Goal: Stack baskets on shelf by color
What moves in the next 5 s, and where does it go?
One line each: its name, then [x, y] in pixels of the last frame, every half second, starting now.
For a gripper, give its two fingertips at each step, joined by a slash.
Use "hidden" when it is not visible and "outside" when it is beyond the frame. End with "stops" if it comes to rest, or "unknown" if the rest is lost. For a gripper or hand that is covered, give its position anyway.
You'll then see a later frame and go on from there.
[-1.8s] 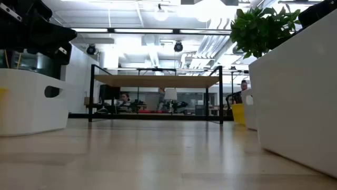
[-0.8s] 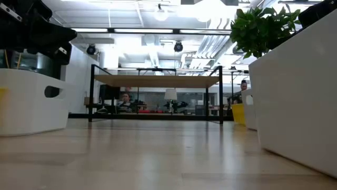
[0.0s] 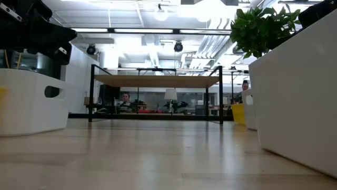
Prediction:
right gripper: [267, 44]/[270, 46] [267, 44]/[270, 46] [267, 44]/[270, 46] [267, 44]/[270, 46] [267, 44]/[270, 46] [267, 44]/[270, 46] [267, 44]/[270, 46] [267, 44]/[270, 46] [267, 44]/[270, 46] [266, 41]/[270, 44] [258, 27]/[266, 34]

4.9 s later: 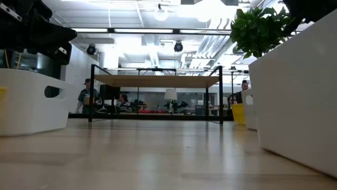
yellow plastic basket: [246, 115] [246, 115] [246, 115] [246, 115] [246, 115] [246, 115] [245, 114] [244, 114] [249, 100] [254, 46] [299, 6]
right gripper: [261, 25]/[269, 32] [244, 33]/[258, 42] [251, 70]/[270, 72] [253, 89]/[273, 89] [253, 100]/[271, 100] [256, 105]/[267, 105] [257, 106]/[263, 106] [256, 106]/[260, 106] [260, 87]/[263, 87] [261, 41]/[264, 40] outside

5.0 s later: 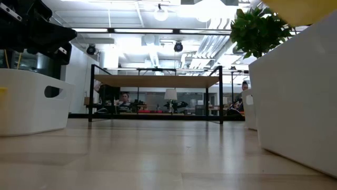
right gripper: outside outside outside outside outside outside outside [292, 42]/[311, 47] [250, 17]/[254, 30] [240, 2]/[234, 17] [240, 2]/[234, 18]

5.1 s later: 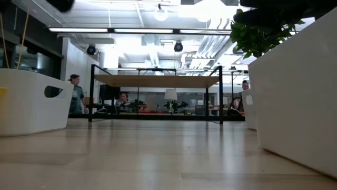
yellow plastic basket: [1, 105] [1, 105] hidden hidden hidden [1, 52] hidden [2, 51] stops
right gripper: [240, 3]/[234, 18] [240, 8]/[234, 24] [241, 12]/[235, 27] [241, 13]/[235, 28] [242, 15]/[235, 29] [242, 16]/[235, 30] [242, 16]/[235, 30] [242, 16]/[235, 30] [242, 18]/[236, 32] stops

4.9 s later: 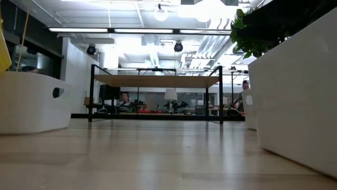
yellow plastic basket: [2, 51] [2, 51] [2, 51] [4, 32] [3, 1] hidden hidden hidden hidden hidden hidden

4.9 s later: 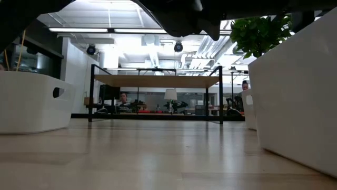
right gripper: outside outside outside outside outside [244, 0]/[240, 3] [242, 0]/[240, 2] [241, 0]/[242, 12] [238, 6]/[247, 16] [228, 40]/[239, 45] [239, 69]/[253, 72]

